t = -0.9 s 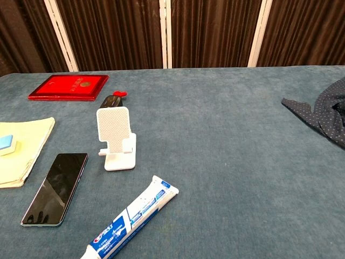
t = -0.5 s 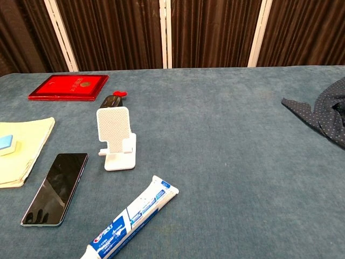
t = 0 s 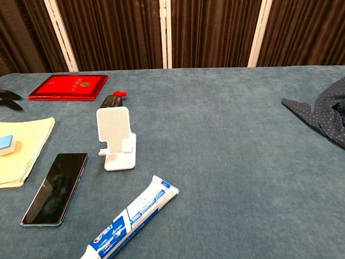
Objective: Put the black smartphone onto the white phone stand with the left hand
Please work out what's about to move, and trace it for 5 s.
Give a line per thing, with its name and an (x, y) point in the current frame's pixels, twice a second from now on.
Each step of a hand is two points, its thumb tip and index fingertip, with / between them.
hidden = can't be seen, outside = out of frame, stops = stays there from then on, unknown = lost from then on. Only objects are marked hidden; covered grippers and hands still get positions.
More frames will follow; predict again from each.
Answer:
black smartphone: (57, 188) (57, 188) (57, 188) (57, 188) (60, 187) (59, 192) (51, 149) (58, 104) (89, 98) (106, 104) (112, 104)
left robot hand: (0, 140)/(23, 110) (12, 172)/(69, 151) (29, 185)/(88, 176) (36, 190)/(92, 185) (42, 193)/(95, 190) (42, 197)/(82, 190) (33, 159)/(75, 148) (38, 111)/(85, 106) (70, 104)/(116, 106) (88, 111)/(132, 114) (94, 112)/(137, 114)

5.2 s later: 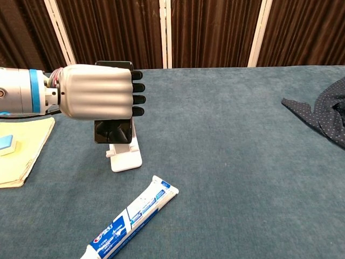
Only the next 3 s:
black smartphone: (114, 103) (112, 105) (116, 110) (115, 113) stops
left robot hand: (96, 111)/(139, 112) (94, 114)/(137, 114) (96, 120)/(145, 120) (92, 120)/(161, 120) (86, 105)/(164, 92) (86, 80)/(154, 33) outside

